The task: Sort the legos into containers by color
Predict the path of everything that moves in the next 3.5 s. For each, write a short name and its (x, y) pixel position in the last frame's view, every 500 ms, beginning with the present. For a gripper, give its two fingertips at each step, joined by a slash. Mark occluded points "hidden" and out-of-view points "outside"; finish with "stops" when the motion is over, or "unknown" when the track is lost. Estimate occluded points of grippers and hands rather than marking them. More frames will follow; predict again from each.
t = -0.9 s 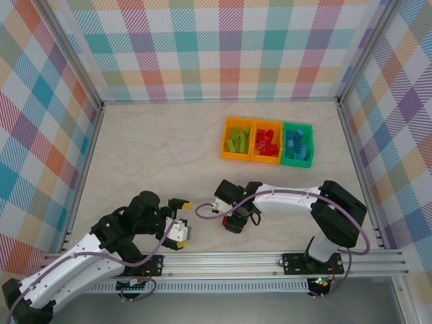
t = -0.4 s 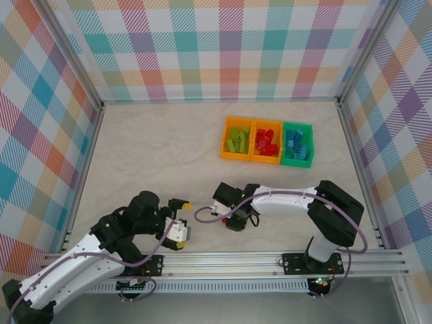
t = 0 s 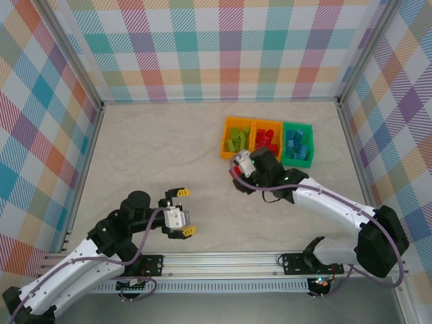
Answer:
red lego brick: (236, 172) (265, 136) (264, 140) (263, 139) (262, 137) stops
green bin with blue legos: (297, 144) (297, 144) (297, 144) (296, 142) (294, 139) stops
robot's left gripper: (191, 195)/(195, 224) (199, 159)/(215, 182) (190, 153)/(212, 165) (137, 155)/(164, 156) (127, 167)/(152, 164) (135, 161)/(158, 158) stops
robot's right gripper: (235, 180)/(240, 176) (265, 137)/(271, 138) (256, 124)/(269, 127) (286, 150)/(309, 156) (296, 157)/(319, 162) (284, 153)/(306, 153) stops

